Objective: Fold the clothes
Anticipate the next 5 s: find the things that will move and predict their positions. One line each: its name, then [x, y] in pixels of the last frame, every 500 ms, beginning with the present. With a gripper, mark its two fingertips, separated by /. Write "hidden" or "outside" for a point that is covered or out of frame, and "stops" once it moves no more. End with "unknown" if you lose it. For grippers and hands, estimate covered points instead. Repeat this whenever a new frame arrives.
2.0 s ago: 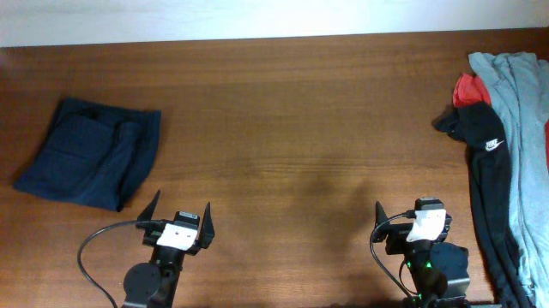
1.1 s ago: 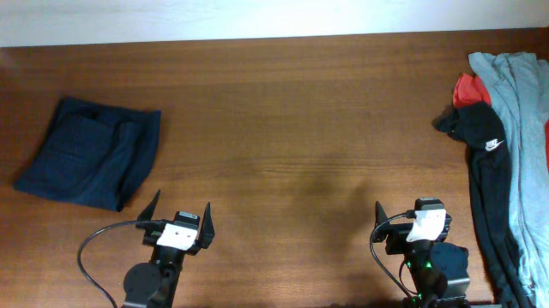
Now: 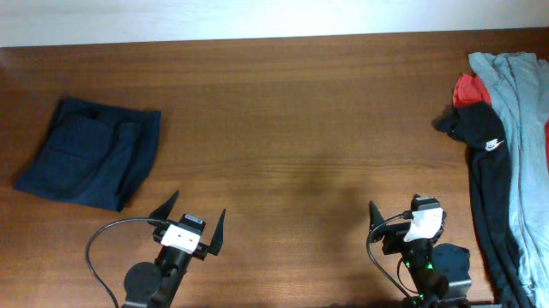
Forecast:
black Nike T-shirt: [491, 184] [491, 184] [491, 184] [483, 177] [467, 162] [436, 152] [343, 161] [324, 163] [324, 163] [294, 167] [278, 168]
robot's left gripper: [177, 192]/[221, 208] [160, 172]/[209, 184] [172, 136]/[219, 147] [174, 135]/[221, 147] [179, 137]/[223, 148] [172, 138]/[218, 149] [148, 132]/[198, 142] [172, 138]/[217, 147] [231, 182]/[257, 193] [215, 188]/[215, 188] [187, 176]/[195, 178]
robot's right gripper: [370, 203]/[412, 195] [383, 189]/[431, 180] [383, 141]/[429, 146] [461, 115]/[480, 144] [455, 127]/[455, 128] [383, 74]/[384, 74] [263, 150]/[274, 146] [355, 132]/[379, 137] [387, 141]/[417, 154] [390, 147]/[423, 160] [379, 195]/[400, 205]

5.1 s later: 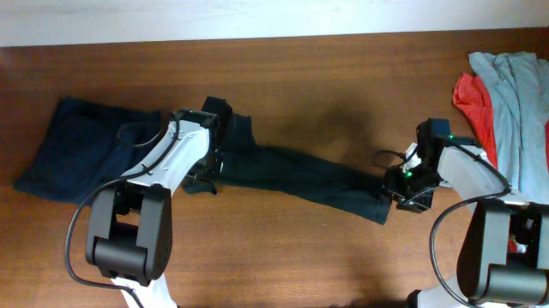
black Nike T-shirt: [276, 168] [271, 162] [282, 154] [317, 142] [290, 164] [321, 139] [321, 139] [315, 140] [315, 140] [278, 139] [277, 141]
robot's left gripper: [185, 176]/[197, 178] [188, 177]/[190, 178] [189, 152]/[189, 152] [163, 114]/[163, 114] [138, 113]/[139, 113] [183, 76]/[186, 77] [195, 109]/[206, 112] [221, 135]/[238, 140] [231, 145]/[231, 145] [200, 114]/[200, 114] [199, 119]/[200, 119]
robot's right gripper: [378, 198]/[396, 206] [383, 195]/[383, 195] [400, 161]/[400, 161] [434, 129]/[435, 129] [435, 145]/[436, 145] [407, 107]/[407, 107] [400, 115]/[406, 117] [391, 132]/[415, 141] [383, 161]/[409, 171] [372, 175]/[387, 182] [343, 177]/[356, 181]

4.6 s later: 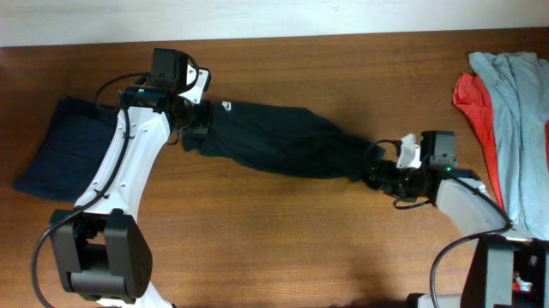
black Nike T-shirt: [278, 140] [277, 141] [276, 142] [274, 146] [269, 148] [271, 144] stops
robot's left gripper: [200, 118]/[200, 118] [199, 119]/[200, 119] [199, 121]/[199, 121] [173, 114]/[173, 114] [165, 107]/[165, 107] [177, 124]/[202, 127] [217, 141]/[232, 147] [225, 149]/[230, 152] [214, 141]/[214, 141] [209, 124]/[209, 124] [206, 122]/[206, 122]
robot's right gripper: [361, 176]/[379, 183] [341, 177]/[358, 182] [354, 179]/[354, 179] [399, 156]/[399, 156] [398, 159]/[398, 160] [360, 143]/[389, 151] [360, 165]/[390, 174] [361, 166]/[390, 175] [362, 166]/[392, 175] [351, 171]/[372, 178] [357, 177]/[357, 177]

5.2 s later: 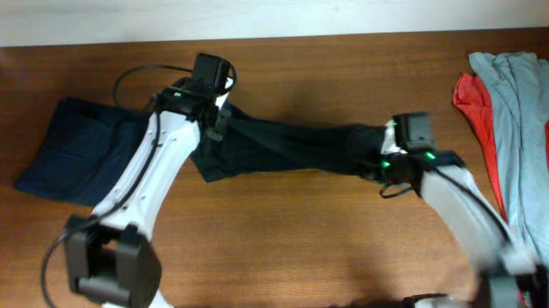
black Nike T-shirt: [274, 145] [302, 164] [293, 163] [285, 163] [293, 169] [298, 176] [285, 169] [282, 167] [284, 162] [286, 154] [291, 153]
robot's left gripper: [200, 117]/[200, 117] [154, 119]/[154, 119] [119, 138]/[119, 138] [173, 100]/[173, 100] [154, 110]/[154, 110] [153, 87]/[153, 87] [187, 74]/[209, 86] [175, 90]/[205, 105] [175, 93]/[205, 107] [175, 93]/[205, 107] [217, 126]/[239, 136]
robot's right gripper: [368, 166]/[368, 166] [433, 158]/[433, 158] [456, 167]/[456, 167] [418, 143]/[418, 143] [430, 156]/[430, 157] [439, 152]/[439, 152] [403, 124]/[422, 131] [366, 183]/[387, 189] [351, 203]/[354, 204] [402, 136]/[407, 137] [390, 155]/[422, 165]

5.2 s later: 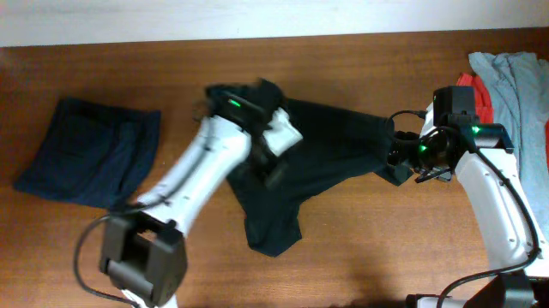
black Nike T-shirt: [293, 153] [293, 153] [296, 149] [299, 143] [299, 142] [298, 143] [295, 145] [290, 150] stops
robot's left gripper: [258, 164]/[275, 179] [284, 218]/[299, 244] [283, 235]/[285, 237] [247, 153]/[247, 153] [227, 145]/[227, 145] [224, 143]/[224, 143] [219, 143]/[219, 143] [209, 138]/[209, 138] [208, 138]/[208, 138] [207, 137]/[207, 137] [186, 130]/[186, 130]
robot's right gripper: [389, 156]/[423, 167] [425, 155]/[456, 178] [422, 154]/[452, 176] [414, 164]/[439, 181] [366, 178]/[379, 182] [358, 182]/[369, 186] [378, 169]/[378, 170] [403, 161]/[406, 163] [360, 178]/[377, 185] [357, 190]/[357, 190] [397, 147]/[398, 147]

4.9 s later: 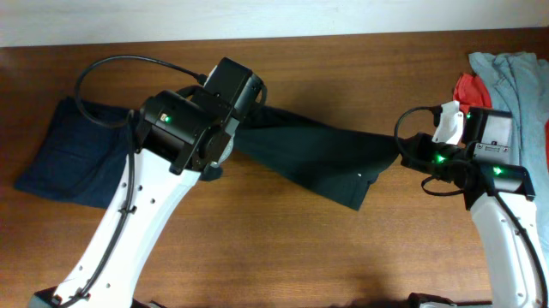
robot's right gripper: [399, 145]/[399, 145] [401, 153]/[401, 153] [372, 174]/[383, 179] [343, 207]/[356, 209] [346, 195]/[346, 195] [366, 184]/[368, 185] [351, 194]/[366, 197] [350, 199]/[366, 202] [348, 202]/[362, 205] [352, 206]/[352, 206] [403, 177]/[403, 177]

